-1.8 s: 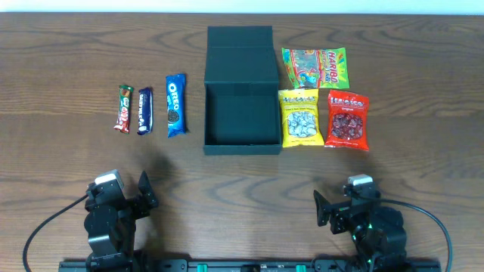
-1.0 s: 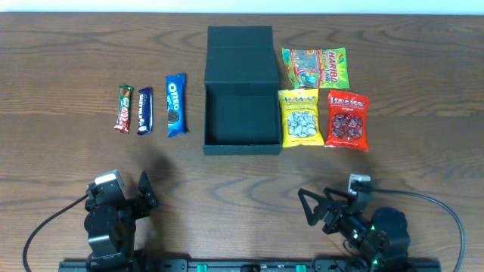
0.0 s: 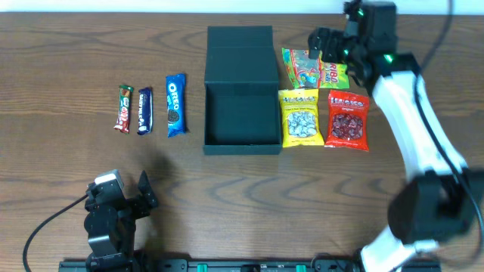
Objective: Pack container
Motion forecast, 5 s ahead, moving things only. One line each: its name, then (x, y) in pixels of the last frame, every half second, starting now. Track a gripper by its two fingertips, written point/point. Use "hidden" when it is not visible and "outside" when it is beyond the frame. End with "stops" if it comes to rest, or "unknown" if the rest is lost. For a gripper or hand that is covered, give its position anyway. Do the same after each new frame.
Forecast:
green Haribo bag: (315, 68) (315, 68) (316, 69) (307, 72) (306, 72) (305, 73) (304, 73) (306, 70) (311, 68) (286, 85) (254, 108)
right gripper: (311, 51)/(333, 54) (302, 65)/(327, 68) (311, 67)/(322, 69) (303, 68)/(325, 71) (292, 63)/(315, 65) (285, 63)/(309, 64) (285, 68)/(309, 70) (291, 69)/(307, 70) (299, 67)/(311, 68) (279, 82)/(290, 85) (252, 100)/(263, 105)

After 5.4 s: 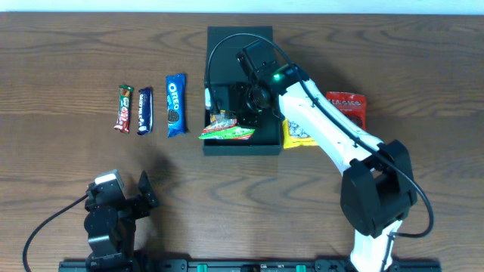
blue Oreo pack: (175, 105) (175, 105) (175, 105) (175, 105) (175, 105) (175, 105) (175, 105) (175, 105) (176, 105) (175, 106) (183, 90)
left gripper: (116, 174)/(144, 172) (116, 174)/(144, 172) (116, 174)/(144, 172) (116, 170)/(143, 167) (133, 149)/(162, 146) (137, 116)/(164, 115) (151, 103)/(176, 104) (160, 106)/(182, 106) (165, 110)/(183, 110) (166, 111)/(181, 111) (176, 95)/(190, 96)
right gripper: (230, 116)/(241, 122) (230, 112)/(245, 123) (234, 110)/(253, 125) (287, 103)/(302, 123) (322, 108)/(335, 117) (305, 99)/(321, 110) (308, 93)/(321, 105) (309, 90)/(321, 104) (310, 90)/(322, 104) (316, 87)/(326, 101) (333, 83)/(339, 97)

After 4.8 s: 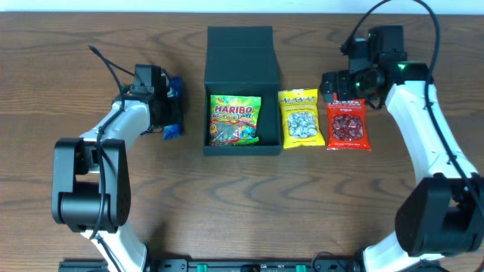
blue Oreo pack: (173, 107) (197, 64) (259, 96) (269, 118) stops
red Hacks candy bag: (347, 121) (347, 121) (347, 121) (347, 121) (347, 121) (347, 121) (345, 120) (344, 99) (282, 74) (240, 98) (237, 102)
left gripper: (166, 110)/(179, 110) (191, 72)/(206, 73) (253, 97)/(268, 101) (262, 117)/(277, 123) (256, 110)/(276, 116) (244, 88)/(267, 94) (211, 72)/(235, 77) (183, 65)/(208, 69) (135, 67)/(160, 62) stops
right gripper: (322, 85)/(330, 99) (349, 80)/(352, 95) (361, 76)/(359, 93) (361, 78)/(358, 94) (358, 84)/(356, 100) (353, 97)/(351, 113) (342, 114)/(342, 122) (341, 97)/(342, 104) (278, 76)/(280, 82) (238, 99)/(239, 107) (232, 103)/(235, 111)

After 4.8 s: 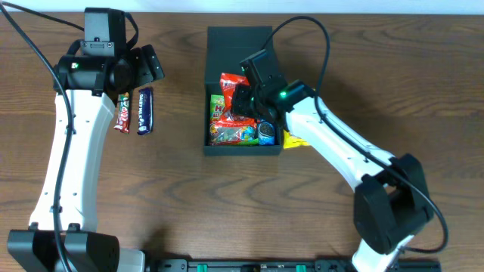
red Hacks candy bag: (238, 100) (234, 104) (231, 107) (228, 111) stops
yellow Hacks candy bag: (301, 118) (301, 118) (301, 118) (301, 118) (301, 118) (301, 118) (301, 118) (301, 118) (301, 118) (297, 116) (299, 102)
right gripper: (234, 104)/(235, 111) (231, 103)/(234, 111) (227, 102)/(233, 111) (224, 111)/(229, 120) (230, 105)/(234, 112) (227, 114)/(231, 121) (240, 97)/(247, 105) (304, 96)/(313, 105) (301, 110)/(312, 117) (300, 110)/(306, 116) (304, 96)/(308, 100)

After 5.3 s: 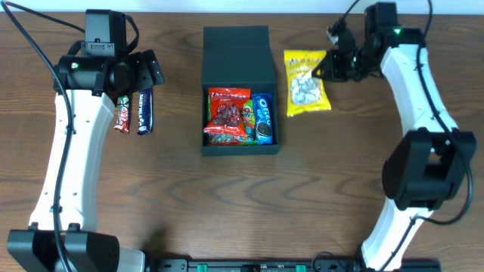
yellow Hacks candy bag: (306, 82) (253, 85) (230, 112) (227, 115) stops
right gripper: (312, 73)/(316, 77) (261, 73)/(265, 79) (236, 100)/(239, 105) (234, 105)/(238, 110) (229, 108)/(237, 113) (227, 97)/(238, 103) (228, 93)/(234, 101) (216, 114)/(220, 118) (214, 112)/(217, 115) (222, 92)/(226, 96) (225, 98)/(229, 102)

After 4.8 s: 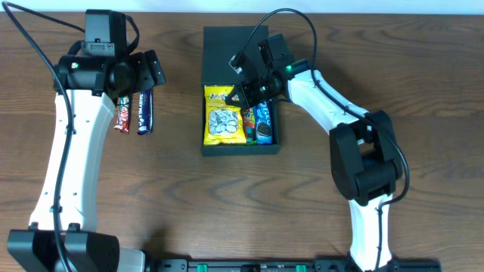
dark blue Dairy Milk bar: (144, 111) (144, 111) (144, 111) (144, 111) (144, 111) (145, 111) (147, 111) (149, 111) (152, 89) (229, 97) (249, 117)
left gripper: (137, 73)/(162, 68) (137, 73)/(162, 68) (142, 95)/(167, 93) (141, 98)/(165, 96) (139, 101)/(164, 99) (138, 104)/(162, 102) (140, 105)/(159, 104) (142, 107)/(156, 105) (145, 84)/(159, 82) (223, 86)/(236, 88) (245, 106)/(257, 109)
right gripper: (225, 100)/(229, 104) (225, 96)/(230, 100) (296, 23)/(319, 47) (298, 28)/(323, 51) (301, 33)/(326, 55) (303, 37)/(329, 58) (303, 37)/(329, 58) (303, 36)/(329, 58) (332, 30)/(355, 53) (349, 28)/(371, 51) (351, 28)/(372, 51)

